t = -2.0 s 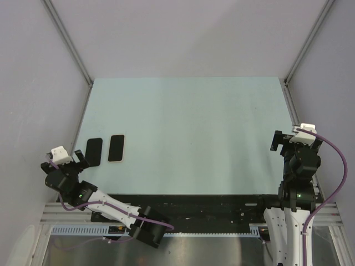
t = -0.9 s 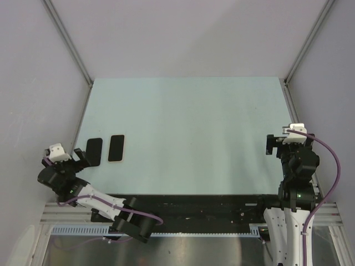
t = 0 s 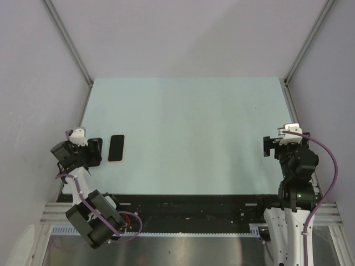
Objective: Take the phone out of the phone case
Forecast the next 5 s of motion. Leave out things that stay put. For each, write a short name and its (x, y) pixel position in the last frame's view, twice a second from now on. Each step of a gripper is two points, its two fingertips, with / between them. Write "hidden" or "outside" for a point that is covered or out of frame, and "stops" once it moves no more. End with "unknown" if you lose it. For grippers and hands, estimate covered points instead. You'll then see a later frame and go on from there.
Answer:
robot's left gripper: (80, 153)/(99, 151) (82, 154)/(101, 153) (86, 154)/(104, 154) (88, 156)/(107, 155) (89, 154)/(107, 154) (85, 153)/(104, 154) (85, 151)/(102, 153) (87, 149)/(104, 151) (88, 149)/(102, 151) (90, 149)/(104, 153) (92, 150)/(106, 153)
robot's right gripper: (268, 138)/(292, 135) (266, 138)/(291, 135) (265, 138)/(289, 135) (265, 138)/(289, 135) (264, 139)/(288, 135) (264, 140)/(287, 135) (263, 140)/(287, 136) (263, 140)/(286, 136) stops

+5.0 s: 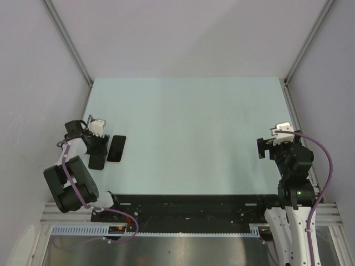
phone in black case: (98, 155) (104, 147) (103, 149) (103, 149) (103, 149) (103, 149) (103, 149) (103, 148) (111, 142) (135, 140) (151, 140)
robot's left gripper: (93, 149)/(106, 153) (108, 141)/(108, 141) (99, 136)/(115, 141) (98, 143)/(114, 147) (96, 144)/(111, 147) (97, 145)/(112, 149) (100, 146)/(110, 147) (100, 145)/(110, 147) (105, 137)/(116, 141) (133, 133)/(143, 139) (149, 135)/(159, 141)

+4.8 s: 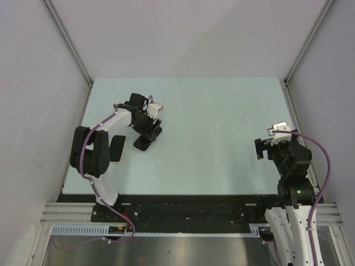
phone in black case: (148, 139) (154, 142) (155, 143) (157, 144) (165, 146) (176, 140) (173, 137) stops
robot's left gripper: (145, 133)/(155, 139) (151, 137)/(161, 143) (151, 137)/(163, 144) (146, 145)/(159, 154) (156, 152)/(166, 162) (173, 144)/(182, 154) (165, 131)/(175, 142) (162, 118)/(167, 134) (164, 128)/(165, 143) stops
robot's right gripper: (258, 141)/(281, 135) (257, 141)/(279, 135) (256, 141)/(279, 135) (256, 141)/(279, 135) (256, 141)/(279, 135) (256, 142)/(278, 135) (241, 146)/(258, 134) (237, 146)/(254, 132) stops

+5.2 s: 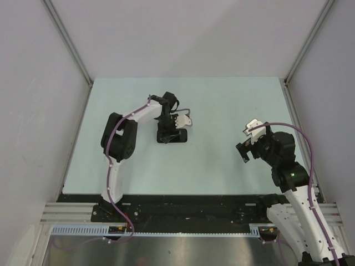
phone in black case: (172, 136) (175, 143) (182, 151) (185, 152) (187, 153) (187, 153) (187, 154) (187, 154) (187, 154) (186, 152) (190, 148)
robot's left gripper: (166, 133)/(167, 143) (169, 139)/(170, 150) (176, 147)/(178, 158) (178, 148)/(180, 159) (182, 145)/(185, 157) (181, 149)/(183, 161) (185, 148)/(188, 164) (188, 148)/(191, 162) (188, 150)/(190, 161) (187, 148)/(189, 160) (190, 142)/(193, 155)
robot's right gripper: (238, 147)/(254, 133) (235, 148)/(251, 135) (228, 147)/(243, 135) (227, 134)/(240, 129) (215, 143)/(225, 137) (215, 144)/(226, 139) (219, 141)/(230, 136) (219, 141)/(230, 136) (219, 141)/(230, 135) (219, 141)/(230, 136) (216, 143)/(224, 140)

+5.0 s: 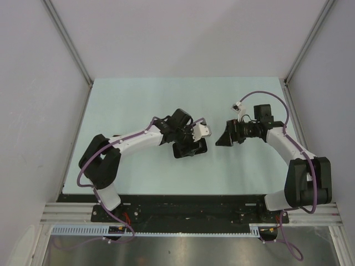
phone in black case: (190, 148) (199, 148) (205, 146) (207, 143) (209, 144) (210, 146) (211, 144) (212, 134) (213, 125) (213, 119) (212, 122)
robot's left gripper: (190, 142)/(194, 154) (199, 139)/(202, 152) (204, 139)/(207, 153) (207, 137)/(211, 152) (208, 140)/(212, 154) (208, 139)/(212, 154) (203, 124)/(211, 144) (185, 117)/(193, 134) (188, 128)/(191, 142) (193, 124)/(196, 135) (193, 122)/(198, 131)
robot's right gripper: (216, 144)/(224, 140) (213, 146)/(220, 143) (213, 147)/(217, 145) (212, 149)/(215, 147) (214, 147)/(215, 147) (215, 148)/(215, 148) (218, 146)/(218, 146) (221, 138)/(221, 138) (222, 119)/(223, 119) (218, 121)/(219, 121) (218, 125)/(218, 124)

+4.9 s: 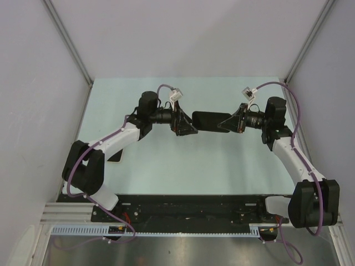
phone in black case: (212, 122) (211, 123) (208, 124) (206, 126) (205, 126) (204, 127) (203, 127) (202, 127) (202, 127) (201, 125) (193, 120)
robot's left gripper: (193, 122)/(198, 131) (200, 128)/(202, 136) (201, 128)/(203, 134) (202, 130)/(203, 134) (201, 131)/(203, 134) (200, 130)/(202, 134) (200, 129)/(201, 132) (199, 131)/(200, 132) (200, 131)/(200, 132) (199, 129)/(200, 130) (190, 124)/(190, 125)
robot's right gripper: (218, 124)/(218, 124) (217, 126)/(217, 125) (214, 127)/(214, 126) (212, 128)/(212, 127) (211, 129)/(211, 128) (210, 129)/(211, 129) (210, 129)/(210, 128) (209, 130)/(209, 129) (209, 130)/(211, 128) (215, 126)/(217, 123) (221, 123)/(224, 118)

